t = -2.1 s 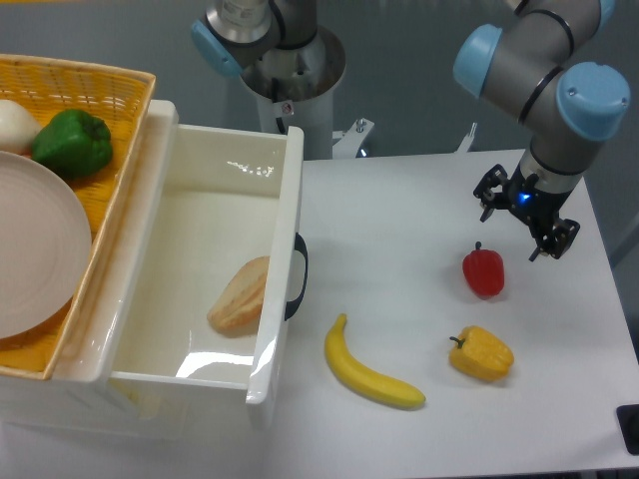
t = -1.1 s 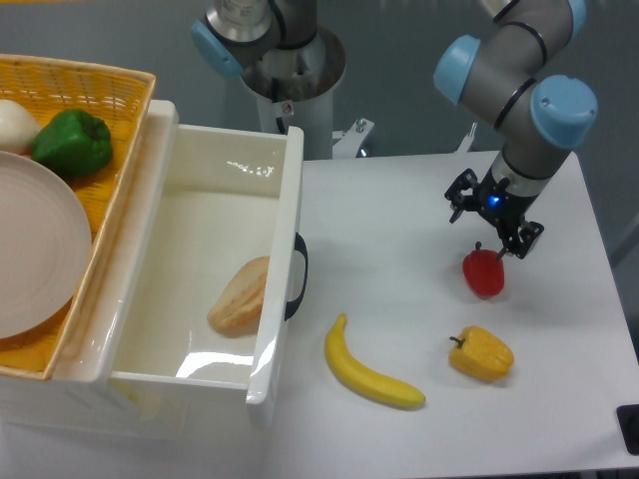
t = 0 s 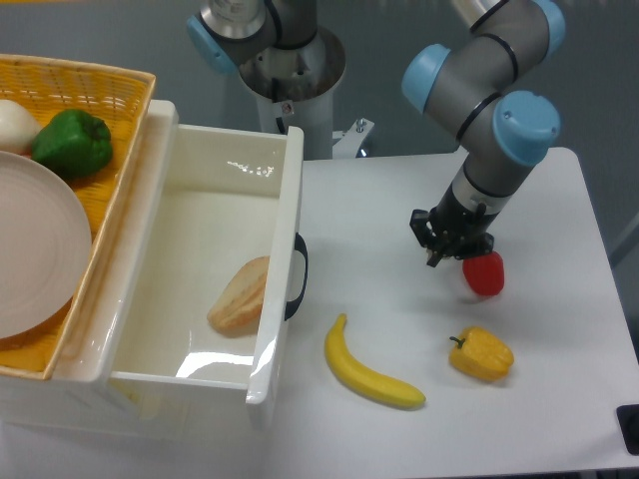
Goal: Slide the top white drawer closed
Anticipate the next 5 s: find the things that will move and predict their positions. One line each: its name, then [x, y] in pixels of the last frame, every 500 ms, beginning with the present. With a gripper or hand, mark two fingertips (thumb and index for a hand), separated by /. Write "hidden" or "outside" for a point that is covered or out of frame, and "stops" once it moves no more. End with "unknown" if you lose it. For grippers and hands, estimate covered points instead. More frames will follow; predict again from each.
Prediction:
top white drawer: [203, 267] [203, 267] [203, 267] [203, 267] [203, 267] [203, 267] [195, 267] [183, 266] [171, 264] [155, 263] [135, 262]
piece of bread: [243, 294] [243, 294] [243, 294] [243, 294] [243, 294] [243, 294] [235, 293] [224, 293] [212, 291] [196, 291] [176, 289]
gripper: [432, 264]/[426, 262] [404, 277]/[403, 276] [375, 269]/[372, 268] [343, 252]/[341, 251] [325, 260]/[322, 259] [314, 262]/[311, 261] [300, 261]/[298, 261] [289, 261]/[287, 260] [277, 258]/[275, 257] [262, 256]/[259, 255] [240, 255]/[237, 254]

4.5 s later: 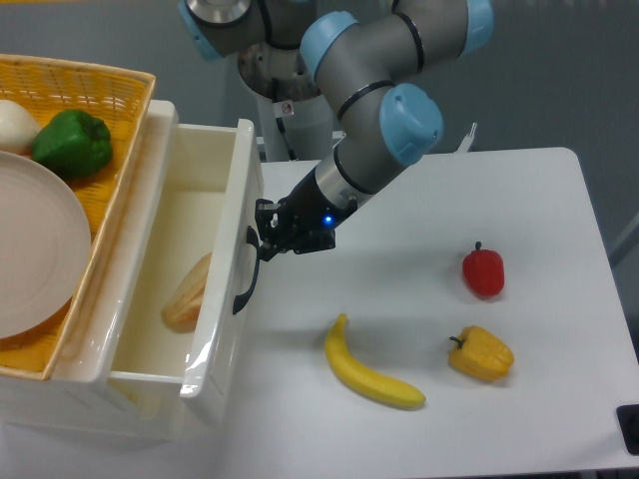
top white drawer: [155, 263] [135, 262] [116, 262] [104, 261] [95, 260] [92, 260] [91, 260] [91, 260] [91, 260] [91, 260] [113, 263]
piece of bread: [196, 291] [176, 289] hidden hidden hidden hidden hidden hidden hidden hidden hidden
human hand: outside outside outside outside outside outside outside outside outside [194, 328]/[211, 306] [201, 285]/[218, 255]
gripper: [262, 256]/[259, 255] [240, 255]/[237, 254] [220, 251]/[218, 250] [206, 249]/[203, 248] [198, 249]/[196, 248] [193, 249]/[191, 248] [236, 253]/[233, 252] [347, 234]/[340, 232] [432, 204]/[417, 199] [478, 188]/[454, 181] [506, 187]/[463, 176]

